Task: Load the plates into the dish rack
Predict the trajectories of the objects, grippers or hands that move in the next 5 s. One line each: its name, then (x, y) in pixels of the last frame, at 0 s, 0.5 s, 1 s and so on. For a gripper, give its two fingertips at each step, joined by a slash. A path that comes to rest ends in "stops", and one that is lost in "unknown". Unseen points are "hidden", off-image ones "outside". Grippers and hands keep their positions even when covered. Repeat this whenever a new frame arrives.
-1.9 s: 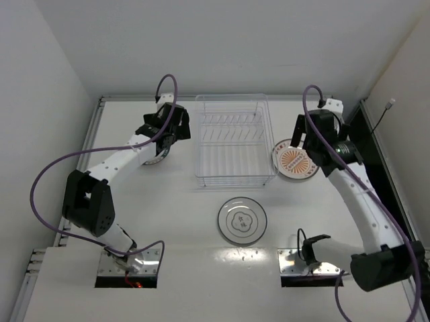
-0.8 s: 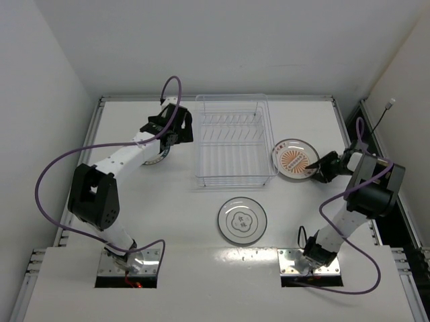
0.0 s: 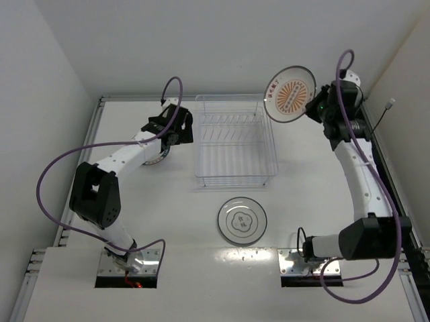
orange sunburst plate: (290, 94) (268, 112) (267, 106) (264, 110) (258, 117) stops
green-rimmed plate: (149, 148) (149, 148) (149, 148) (149, 148) (149, 148) (149, 148) (149, 148) (167, 140) (171, 134) (169, 120) (191, 119)
robot's left gripper: (163, 139)/(185, 137) (162, 139)/(185, 137) (161, 138)/(184, 136) (161, 139)/(183, 137) (146, 139)/(168, 135) (115, 151)/(134, 140) (133, 160)/(145, 151) (153, 150)/(153, 150) (160, 146)/(160, 146) (157, 135)/(157, 135) (187, 135)/(187, 135)
robot's right gripper: (308, 105)/(308, 105) (282, 113)/(282, 113) (283, 104)/(283, 104) (277, 108)/(277, 108) (264, 114)/(266, 114) (260, 121)/(269, 121) (265, 116)/(280, 118) (271, 117)/(288, 119) (241, 126)/(257, 124) (213, 134)/(225, 133) (201, 126)/(212, 127)

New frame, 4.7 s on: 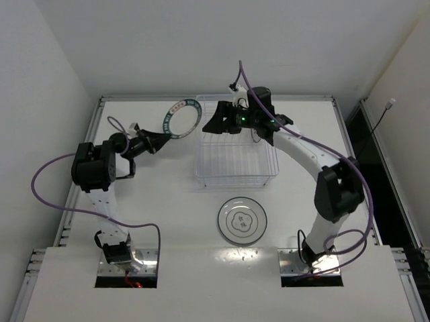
green-rimmed plate: (182, 119) (199, 120) (230, 113) (256, 108) (253, 116) (253, 119) stops
white plate with thin black rim: (242, 221) (242, 221) (242, 221) (242, 221) (242, 221) (242, 221) (242, 221) (242, 221) (242, 221) (241, 221) (246, 205)
robot's left gripper: (172, 135)/(172, 135) (190, 134)/(190, 134) (193, 140)/(194, 131) (192, 144)/(195, 135) (191, 144)/(195, 135) (192, 143)/(195, 135) (192, 144)/(195, 135) (190, 145)/(194, 136) (190, 144)/(194, 135) (190, 144)/(194, 135) (182, 140)/(186, 130)
robot's right gripper: (204, 130)/(214, 130) (207, 125)/(210, 125) (240, 108)/(241, 108) (261, 116)/(262, 116) (256, 119)/(257, 119) (254, 119)/(262, 118) (272, 136)/(293, 136) (265, 215)/(278, 220) (262, 224)/(270, 229) (261, 226)/(262, 226) (266, 213)/(266, 213)

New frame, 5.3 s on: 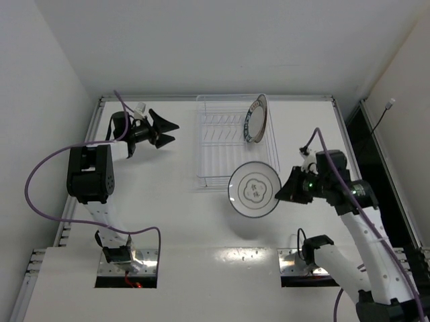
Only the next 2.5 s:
white plate with thin black rim: (255, 189) (260, 119) (247, 101) (244, 105) (245, 117) (247, 121)
robot's left gripper: (176, 137)/(179, 127) (168, 135)/(175, 125) (135, 117)/(148, 107) (132, 121)/(145, 111) stops
robot's right gripper: (276, 196)/(276, 196) (273, 118)/(273, 118) (255, 100)/(255, 100) (255, 107)/(255, 107) (249, 125)/(249, 125) (243, 110)/(262, 111)

